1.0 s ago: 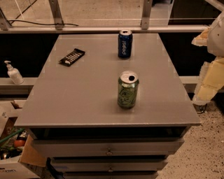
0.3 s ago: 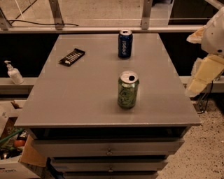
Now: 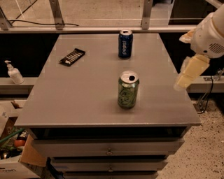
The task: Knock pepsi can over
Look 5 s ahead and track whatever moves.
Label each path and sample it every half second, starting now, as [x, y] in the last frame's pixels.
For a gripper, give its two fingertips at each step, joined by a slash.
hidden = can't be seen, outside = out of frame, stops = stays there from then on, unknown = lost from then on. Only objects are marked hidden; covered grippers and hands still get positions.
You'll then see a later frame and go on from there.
blue pepsi can: [125, 44] [125, 44] [125, 44] [125, 44] [125, 44] [125, 44] [124, 44] [123, 45] [122, 45] [115, 53] [108, 62]
robot gripper: [177, 89]/[183, 69] [162, 79]/[167, 62] [148, 69]/[154, 54] [138, 65]/[144, 51] [129, 60]/[134, 48] [122, 58]/[127, 43] [119, 56]/[123, 40] [118, 55]/[121, 38] [117, 54]/[119, 35] [121, 51]/[121, 29] [126, 47]/[124, 22]

